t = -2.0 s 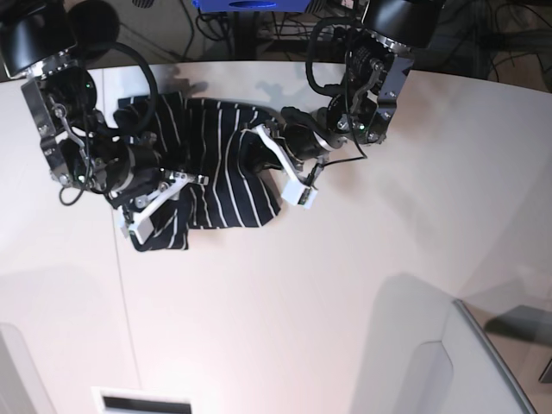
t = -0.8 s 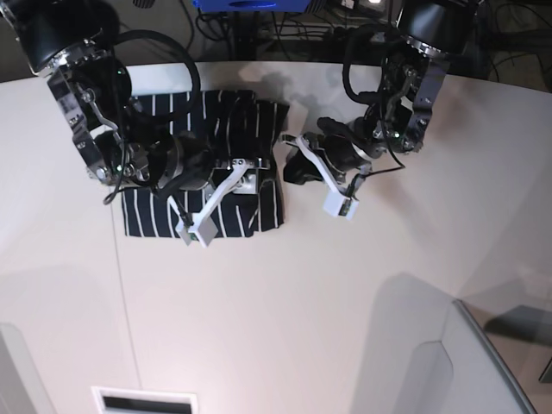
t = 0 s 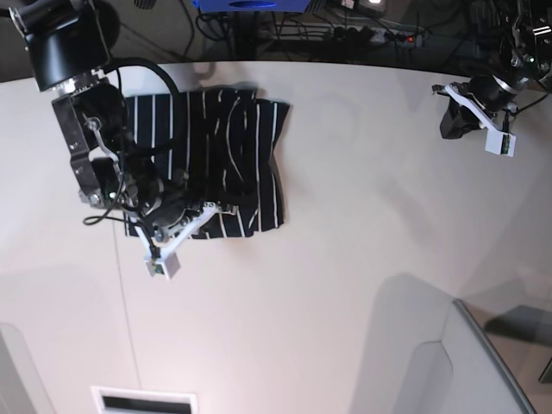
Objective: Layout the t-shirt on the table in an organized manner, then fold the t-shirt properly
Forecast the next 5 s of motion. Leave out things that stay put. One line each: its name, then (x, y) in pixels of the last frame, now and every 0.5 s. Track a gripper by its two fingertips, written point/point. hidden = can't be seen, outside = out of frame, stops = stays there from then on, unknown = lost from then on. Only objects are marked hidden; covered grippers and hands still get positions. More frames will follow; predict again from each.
navy striped t-shirt: (203, 164) (203, 164) (203, 164) (203, 164) (203, 164) (203, 164) (203, 164) (200, 165) (191, 167) stops
robot's left gripper: (441, 132)/(441, 132) (424, 134)/(424, 134) (425, 140)/(425, 140) (425, 138)/(425, 138) (427, 136)/(427, 136) (407, 138)/(407, 138) (392, 174)/(364, 173) (279, 177)/(247, 178) (255, 172)/(226, 176) (314, 177)/(282, 185) (258, 180)/(225, 186)
robot's right gripper: (217, 225)/(213, 225) (227, 227)/(224, 227) (227, 200)/(224, 200) (262, 166)/(262, 166) (288, 185)/(288, 185) (279, 194)/(279, 194) (178, 189)/(177, 189) (126, 183)/(126, 183) (123, 185)/(123, 185) stops

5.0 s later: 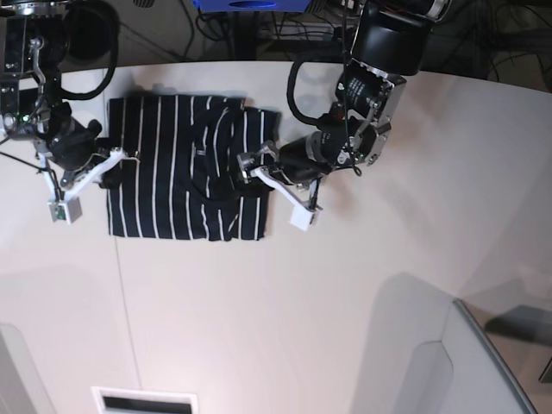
navy striped t-shirt: (190, 167) (209, 167) (228, 166) (248, 166) (257, 166) (252, 167) (248, 167) (242, 165) stops
robot's left gripper: (258, 180)/(225, 186) (238, 170)/(223, 174) (254, 174)/(251, 174) (282, 197)/(280, 196) (277, 205)/(277, 203) (242, 214)/(242, 211) (244, 213)/(244, 210) (223, 254)/(219, 209) (256, 289)/(248, 272) (351, 151)/(351, 151) (320, 112)/(320, 112)
robot's right gripper: (123, 188)/(123, 188) (122, 188)/(122, 188) (123, 187)/(122, 187) (122, 187)/(122, 187) (122, 187)/(121, 186) (119, 179)/(119, 179) (102, 184)/(101, 184) (103, 184)/(102, 184) (104, 177)/(103, 177) (123, 157)/(123, 157) (132, 154)/(132, 154)

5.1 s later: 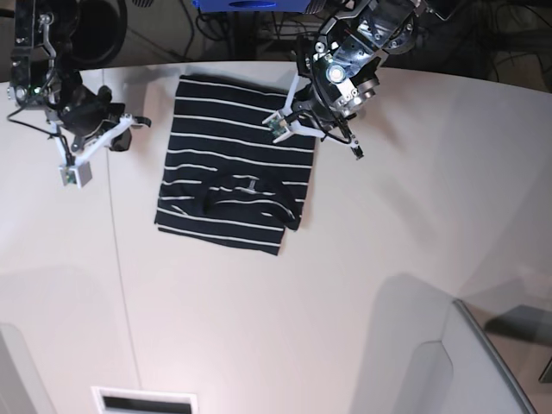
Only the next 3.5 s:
robot's left gripper: (317, 118)/(317, 117) (311, 119)/(311, 119) (295, 119)/(295, 119) (375, 108)/(375, 108) (398, 64)/(398, 64) outside outside outside
robot's right gripper: (132, 151)/(132, 151) (132, 151)/(132, 151) (132, 151)/(132, 151) (80, 152)/(79, 152) (36, 52)/(36, 52) outside outside outside

